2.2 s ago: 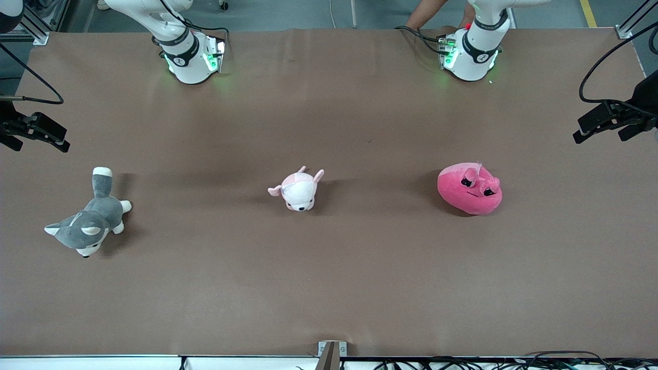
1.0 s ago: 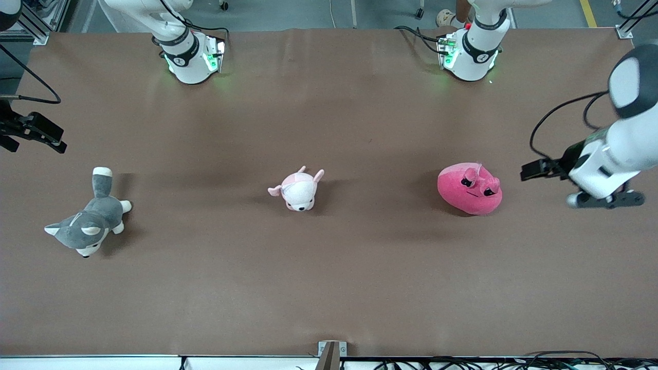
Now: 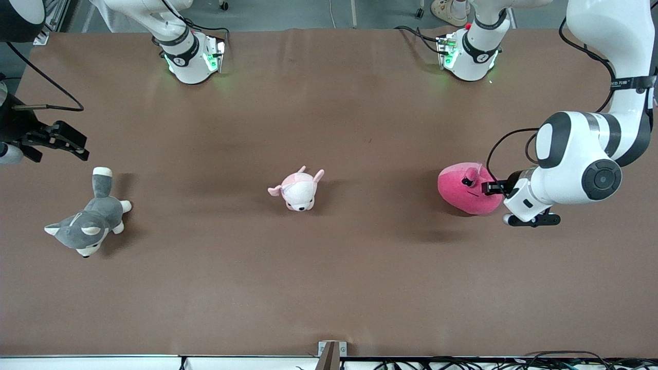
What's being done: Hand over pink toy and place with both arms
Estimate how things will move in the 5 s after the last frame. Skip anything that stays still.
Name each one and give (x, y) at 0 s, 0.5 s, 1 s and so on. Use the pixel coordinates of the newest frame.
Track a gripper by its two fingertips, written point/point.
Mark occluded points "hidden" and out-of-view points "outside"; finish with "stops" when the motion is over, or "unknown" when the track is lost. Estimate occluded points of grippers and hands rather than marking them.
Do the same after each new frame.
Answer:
bright pink round plush toy: (470, 189) (472, 190) (469, 199) (415, 182) (346, 161) (288, 144) (275, 144) (278, 148) stops
robot's left gripper: (485, 189)/(505, 188) (491, 186)/(496, 186) (483, 190)/(486, 190) (431, 166)/(435, 165) (342, 137)/(346, 136) (287, 126)/(290, 125) (278, 126)/(282, 125) (278, 127)/(282, 127) (279, 128)/(282, 127) (279, 128)/(282, 127) (279, 132)/(289, 130)
robot's right gripper: (41, 158)/(85, 157) (65, 161)/(105, 158) (85, 159)/(123, 154) (90, 161)/(127, 154) (134, 158)/(154, 154) (188, 139)/(207, 139) (212, 134)/(233, 133) (230, 126)/(252, 123) (237, 127)/(260, 124) (247, 128)/(257, 127) (252, 126)/(255, 126)

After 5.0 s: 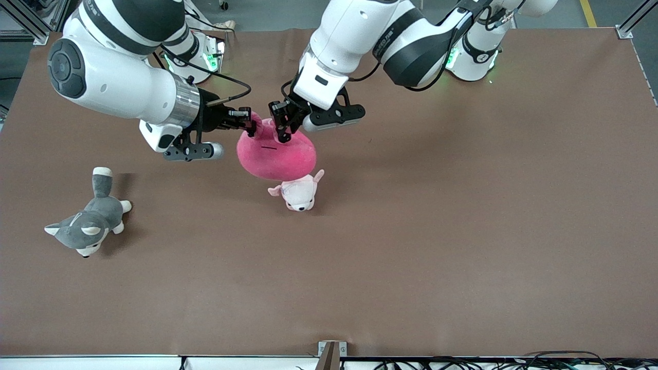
bright pink round plush toy: (276, 151) (247, 170) (219, 189) (195, 207) (191, 215) (191, 217) (189, 219) (186, 220) stops
robot's left gripper: (278, 133)/(289, 131) (273, 129)/(309, 126) (354, 115)/(396, 113) (478, 122)/(523, 119) (537, 130)/(580, 127) (551, 145)/(594, 143) (559, 158)/(601, 156) (571, 158)/(613, 155) (581, 159)/(623, 155) (583, 159)/(625, 155) (575, 160)/(618, 155)
robot's right gripper: (252, 126)/(255, 126) (231, 134)/(234, 134) (165, 169)/(167, 168) (167, 197)/(169, 196) (171, 202)/(173, 202) (172, 206)/(173, 206) (159, 213)/(169, 212) (85, 200)/(114, 197) (25, 164)/(63, 165) (12, 164)/(54, 166) (8, 168)/(50, 170)

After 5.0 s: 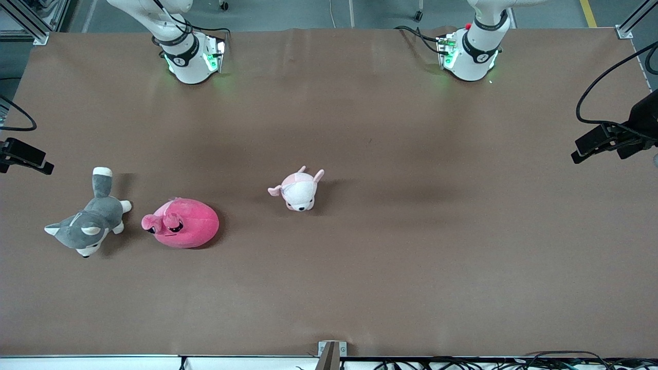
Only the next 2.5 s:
robot's right gripper: (8, 168)/(50, 170) (19, 155)/(59, 156) (27, 144)/(67, 145) (23, 144)/(64, 146) stops

